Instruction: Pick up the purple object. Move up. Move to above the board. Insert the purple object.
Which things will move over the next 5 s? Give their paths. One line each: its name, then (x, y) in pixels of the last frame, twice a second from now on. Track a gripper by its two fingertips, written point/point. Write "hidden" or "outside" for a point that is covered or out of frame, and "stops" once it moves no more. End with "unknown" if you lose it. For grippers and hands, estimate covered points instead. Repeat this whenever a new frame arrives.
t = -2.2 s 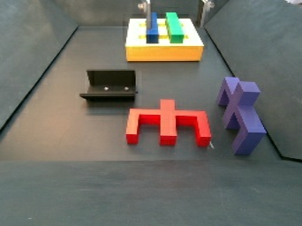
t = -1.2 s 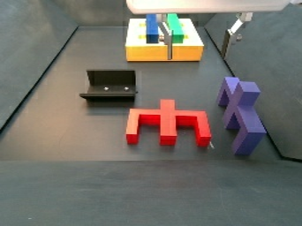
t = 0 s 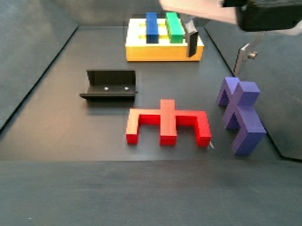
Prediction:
purple three-pronged block: (241, 115) (241, 115) (241, 115) (241, 115) (241, 115) (241, 115) (240, 114) (240, 114) (238, 115) (241, 113) (250, 91)
gripper: (191, 54)/(234, 69) (210, 55)/(246, 76) (225, 65)/(250, 89) (232, 72)/(249, 99) (233, 79)/(250, 106) (232, 83)/(247, 109) (235, 83)/(247, 110) (236, 88)/(242, 100) (236, 90)/(241, 101) (239, 87)/(245, 99) (246, 70)/(253, 82)

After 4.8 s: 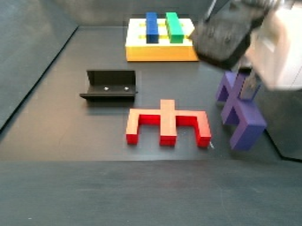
purple three-pronged block: (241, 109) (263, 63) (251, 29) (241, 2) hidden hidden hidden hidden hidden hidden (165, 0)
gripper: (239, 83)/(245, 95) (259, 38)/(268, 48) outside outside outside outside outside outside outside outside outside

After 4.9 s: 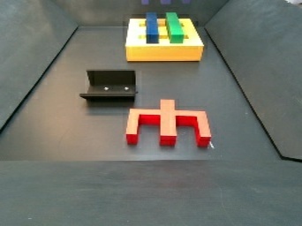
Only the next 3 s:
purple three-pronged block: (166, 0) (163, 1) (163, 3) (163, 8) (163, 10) (163, 12) (162, 16)
gripper: outside outside outside outside (157, 1)/(168, 0) (156, 2)/(167, 1) (155, 8)/(166, 8)

